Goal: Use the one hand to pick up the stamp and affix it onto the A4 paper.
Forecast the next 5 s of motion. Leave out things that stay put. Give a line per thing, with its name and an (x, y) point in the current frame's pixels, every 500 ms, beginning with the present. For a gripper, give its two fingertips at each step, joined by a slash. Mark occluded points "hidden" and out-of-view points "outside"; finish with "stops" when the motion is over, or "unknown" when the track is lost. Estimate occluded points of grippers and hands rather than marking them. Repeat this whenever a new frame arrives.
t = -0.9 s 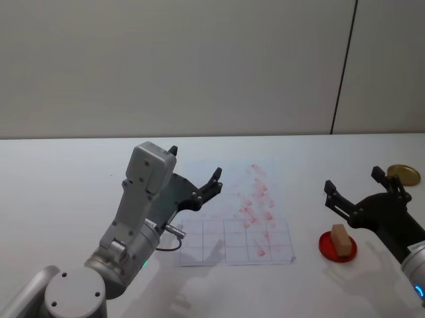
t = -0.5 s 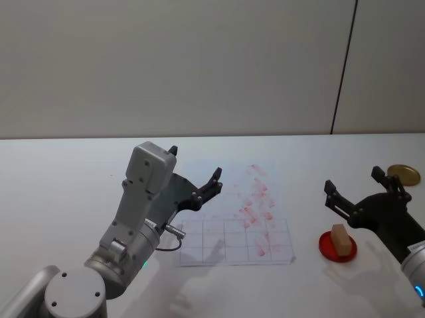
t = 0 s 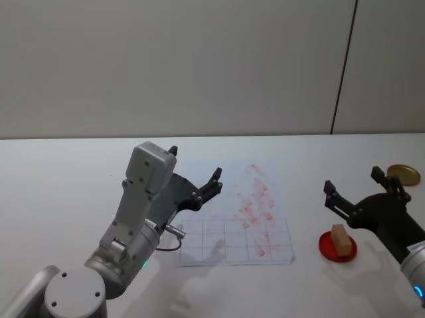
wooden stamp: (341, 240) (341, 240) (340, 240) (339, 240) (342, 241) (347, 242) (347, 238) (337, 227) (305, 210) (285, 223) (277, 228)
robot's right gripper: (325, 185)/(369, 171) (318, 200)/(362, 190) (318, 223)/(363, 218) (317, 229)/(354, 226) (324, 229)/(341, 228) (336, 234)/(346, 234) (339, 234)/(349, 235) (326, 215)/(336, 215) (291, 200)/(301, 198) (274, 217)/(283, 215) (266, 223)/(275, 221)

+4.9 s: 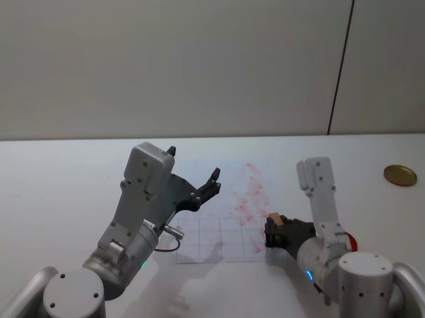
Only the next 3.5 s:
wooden stamp: (277, 229) (276, 226) (276, 224) (281, 221) (308, 211) (336, 208) (348, 231) (349, 236)
robot's right gripper: (267, 222)/(276, 220) (263, 227)/(272, 225) (263, 229)/(271, 228) (264, 208)/(273, 206) (286, 180)/(296, 179) (323, 203)/(333, 202) (336, 223)/(351, 222) (322, 216)/(356, 214)

